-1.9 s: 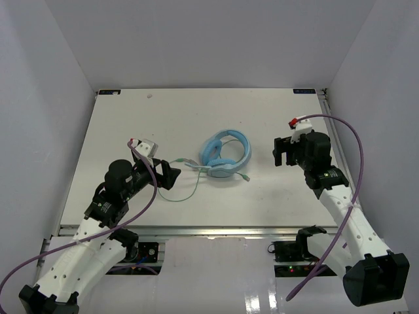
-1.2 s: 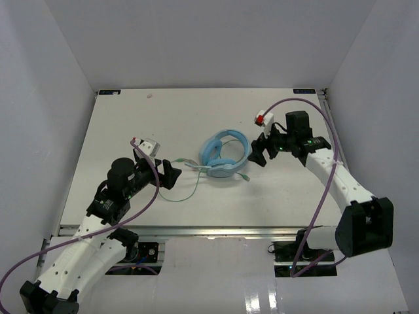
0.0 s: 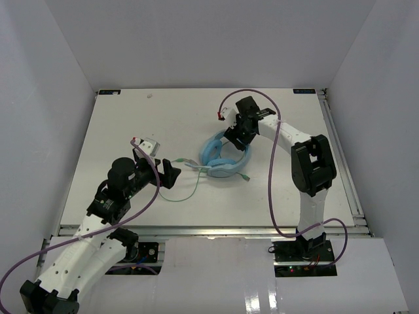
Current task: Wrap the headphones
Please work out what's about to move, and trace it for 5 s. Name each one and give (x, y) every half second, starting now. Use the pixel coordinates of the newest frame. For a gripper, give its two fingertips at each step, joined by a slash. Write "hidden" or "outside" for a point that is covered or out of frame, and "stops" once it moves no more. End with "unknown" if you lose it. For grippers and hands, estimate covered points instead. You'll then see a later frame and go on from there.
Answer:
light blue headphones: (224, 154) (233, 159) (266, 145) (286, 142) (286, 158) (284, 161) (280, 158) (276, 153) (275, 149) (275, 147) (272, 152)
green headphone cable: (195, 179) (198, 185) (215, 162) (230, 153) (235, 171) (236, 177) (234, 177) (231, 177) (232, 175) (231, 174) (230, 171)
robot's left gripper: (161, 161)/(180, 169) (162, 161)/(180, 169) (189, 176)/(204, 187) (194, 176)/(209, 191) (178, 164)/(195, 175) (194, 173)/(203, 190) (192, 171)/(200, 188) (196, 180)/(201, 192) (200, 181)/(204, 189) (208, 182)/(208, 182) (210, 177)/(210, 177)
robot's right gripper: (238, 148)/(246, 136) (242, 143)/(243, 141) (288, 133)/(291, 133) (308, 136)/(310, 136) (296, 143)/(298, 141) (292, 144)/(293, 143) (286, 142)/(288, 141) (282, 137)/(283, 135) (281, 133)/(282, 131) (280, 131)/(281, 130) (275, 134)/(277, 132)

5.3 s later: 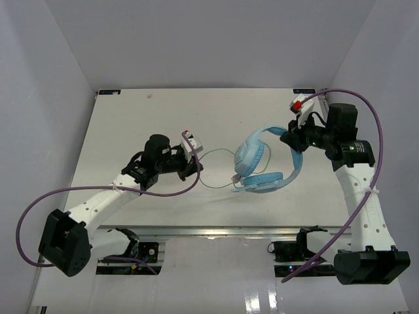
light blue headphones: (266, 162) (268, 158) (263, 151) (250, 137) (245, 123) (250, 117) (254, 113) (259, 110) (261, 108) stops
green headphone cable: (228, 167) (228, 166) (230, 168) (237, 175) (247, 176) (250, 170) (247, 164) (247, 166) (248, 166) stops
robot's left gripper: (203, 168)/(203, 168) (205, 155)/(205, 155) (210, 166)/(210, 166) (223, 174)/(223, 174) (240, 190)/(240, 190) (247, 188)/(250, 193) (237, 193)/(243, 202) (233, 194)/(238, 203) (234, 197)/(240, 208) (249, 192)/(254, 202) (257, 194)/(257, 195)
robot's right gripper: (280, 137)/(282, 135) (294, 142)/(296, 141) (291, 135)/(294, 134) (276, 122)/(278, 121) (275, 117)/(277, 116) (277, 117)/(279, 117) (277, 118)/(279, 119) (279, 116)/(281, 117) stops

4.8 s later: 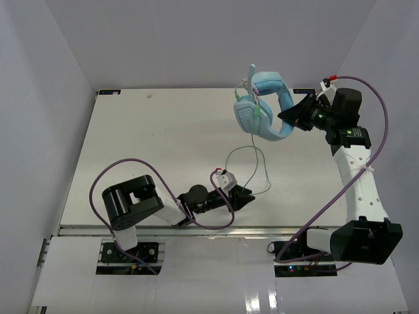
light blue headphones: (263, 106) (265, 105) (272, 139) (268, 160) (257, 181) (251, 183) (251, 179) (249, 171) (252, 173) (254, 176) (254, 148)
green headphone cable: (249, 164) (251, 164) (248, 167) (236, 168) (231, 168) (232, 169) (230, 173) (227, 175) (228, 178) (228, 180) (231, 177)
robot's left gripper: (253, 192)/(255, 197) (257, 194)/(257, 194) (241, 179)/(241, 179) (223, 158)/(223, 158) (216, 167)/(216, 167) (219, 169)/(219, 169) (218, 177)/(218, 177) (222, 178)/(222, 178) (218, 180)/(219, 181) (210, 177)/(213, 179) (198, 187)/(209, 192)
robot's right gripper: (279, 114)/(280, 115) (279, 113)/(281, 114) (270, 125)/(271, 124) (272, 133)/(273, 131) (266, 151)/(267, 148) (262, 149)/(264, 147) (267, 141)/(268, 138) (268, 133)/(270, 131) (272, 135)/(273, 133) (269, 142)/(270, 140) (280, 124)/(282, 123)

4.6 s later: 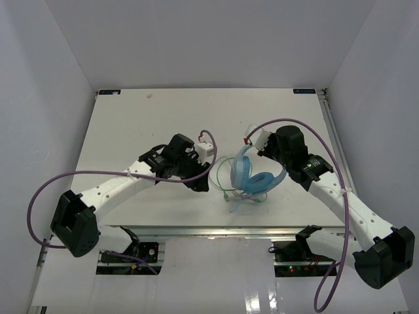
light blue headphones: (254, 177) (254, 138) (254, 99) (259, 86) (260, 86) (261, 87) (261, 88) (262, 87) (262, 88) (262, 91) (266, 126)
green headphone cable: (228, 181) (232, 176) (236, 172) (237, 168) (237, 167) (238, 167) (238, 167) (237, 167) (237, 167) (236, 168) (229, 171)
robot's left gripper: (203, 185)/(208, 189) (200, 186)/(211, 191) (199, 180)/(211, 187) (212, 187)/(223, 198) (219, 194)/(230, 207) (226, 192)/(238, 201) (230, 190)/(239, 201) (214, 193)/(223, 208) (222, 192)/(231, 205) (236, 195)/(236, 195) (218, 178)/(218, 178)
robot's right gripper: (271, 143)/(272, 140) (276, 116)/(278, 114) (275, 81)/(277, 80) (281, 75)/(283, 74) (280, 77)/(282, 76) (279, 80)/(281, 79) (281, 82)/(283, 81) (283, 81)/(285, 81) (283, 83)/(285, 83) (283, 85)/(285, 85) (272, 108)/(273, 107)

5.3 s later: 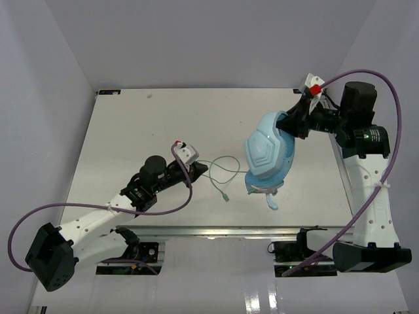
light blue headphones: (269, 155) (259, 185) (255, 183) (255, 172) (253, 162) (249, 158) (245, 154) (239, 153) (233, 145) (233, 134) (231, 145)
green headphone cable: (223, 173) (215, 174) (212, 170) (215, 167) (219, 170) (222, 173) (225, 175) (227, 175) (227, 175) (229, 175) (230, 170)
robot's left gripper: (208, 167)/(208, 167) (211, 151)/(211, 151) (211, 159)/(211, 159) (226, 140)/(226, 140) (226, 152)/(226, 152) (225, 162)/(225, 162) (228, 161)/(228, 161) (239, 149)/(239, 149) (239, 152)/(241, 151) (248, 160)/(253, 161) (239, 136)/(245, 137)
robot's right gripper: (271, 122)/(272, 120) (261, 160)/(262, 158) (267, 145)/(268, 142) (273, 134)/(274, 131) (274, 125)/(276, 123) (273, 117)/(274, 115) (267, 119)/(269, 117) (263, 125)/(265, 123) (257, 125)/(259, 124) (259, 124)/(261, 124) (260, 132)/(262, 132)

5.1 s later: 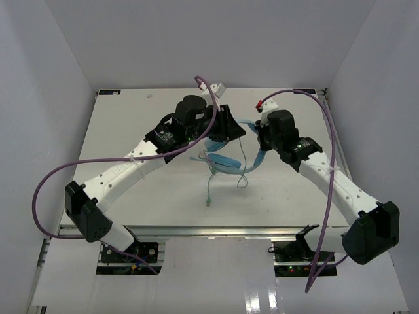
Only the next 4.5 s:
light blue headphones: (230, 149) (230, 153) (227, 157) (226, 157) (227, 153) (226, 146) (227, 148) (235, 142) (231, 142) (230, 148)
green headphone cable: (230, 169) (230, 159) (228, 161) (226, 168) (228, 173) (227, 172) (230, 171) (233, 176) (234, 171) (234, 163)
robot's left gripper: (239, 131)/(245, 132) (240, 114)/(246, 114) (230, 114)/(236, 114) (235, 115)/(240, 114) (240, 127)/(244, 125) (243, 133)/(251, 132) (256, 133)/(265, 132) (265, 152)/(276, 152) (259, 139)/(272, 140) (261, 126)/(275, 126)
robot's right gripper: (259, 138)/(261, 138) (259, 142)/(261, 141) (253, 145)/(255, 144) (250, 146)/(252, 145) (254, 146)/(256, 145) (251, 139)/(253, 139) (250, 142)/(252, 142) (255, 139)/(257, 139) (250, 138)/(252, 138) (254, 147)/(256, 147)

